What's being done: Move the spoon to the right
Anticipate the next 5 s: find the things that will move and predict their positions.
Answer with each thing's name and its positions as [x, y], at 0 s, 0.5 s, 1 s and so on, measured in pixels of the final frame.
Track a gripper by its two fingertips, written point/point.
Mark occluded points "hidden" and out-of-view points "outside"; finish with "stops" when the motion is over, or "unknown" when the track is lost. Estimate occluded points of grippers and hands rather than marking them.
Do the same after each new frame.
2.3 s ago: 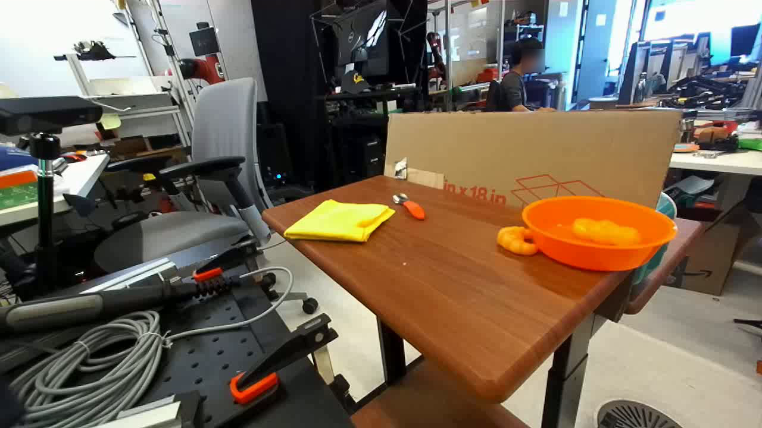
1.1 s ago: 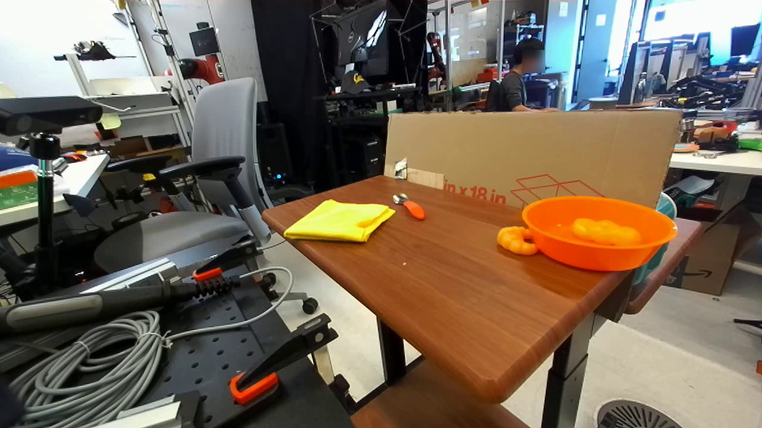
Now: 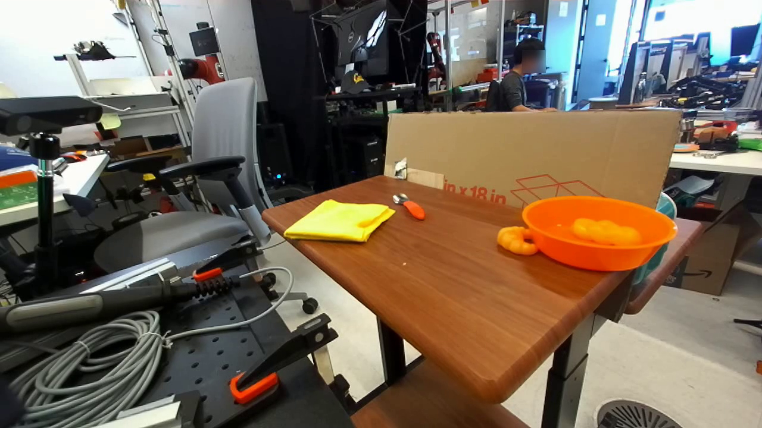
gripper: outside/[304, 7] outside/[356, 37] [428, 41]/[377, 70] [431, 55]/[380, 79] [430, 57]/[380, 81] [427, 89]/[380, 109] [423, 129]/[378, 143] [421, 164]/[376, 174] [427, 187]/[383, 194] [441, 197]/[396, 204] [450, 202]/[404, 210]

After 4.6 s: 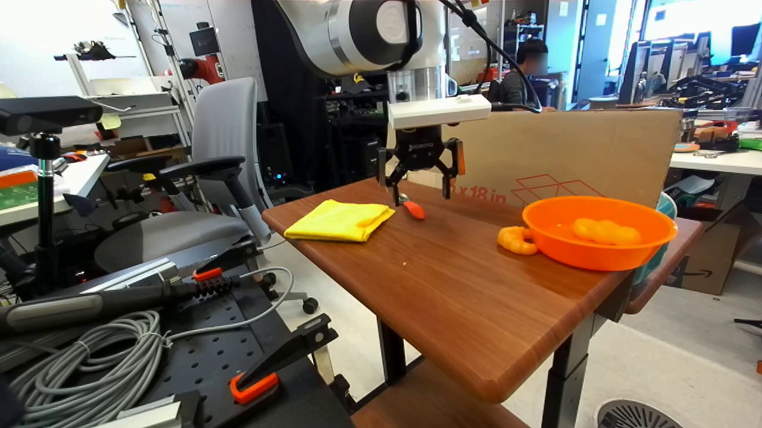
spoon with orange handle: [410, 207] [410, 207] [410, 207] [410, 207] [411, 207] [419, 195] [433, 184] [449, 208] [460, 240] [467, 249] [470, 253]
gripper: [444, 198]/[398, 205] [449, 203]/[403, 211] [438, 205]/[396, 214] [425, 207]/[406, 211] [418, 208]/[408, 210] [425, 196]/[416, 198] [442, 183]/[431, 186] [456, 209]/[444, 213] [469, 244]/[456, 248] [479, 255]/[465, 260] [493, 254]/[449, 269]

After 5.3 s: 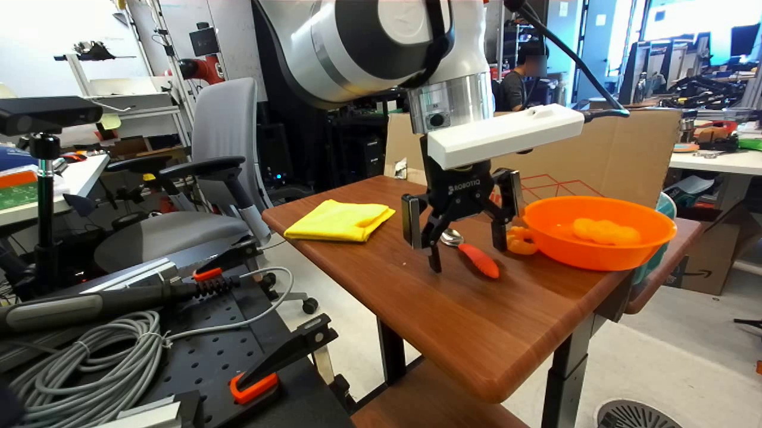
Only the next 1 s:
gripper: [497, 250]/[439, 270] [491, 220]/[433, 239] [484, 176]/[424, 196]

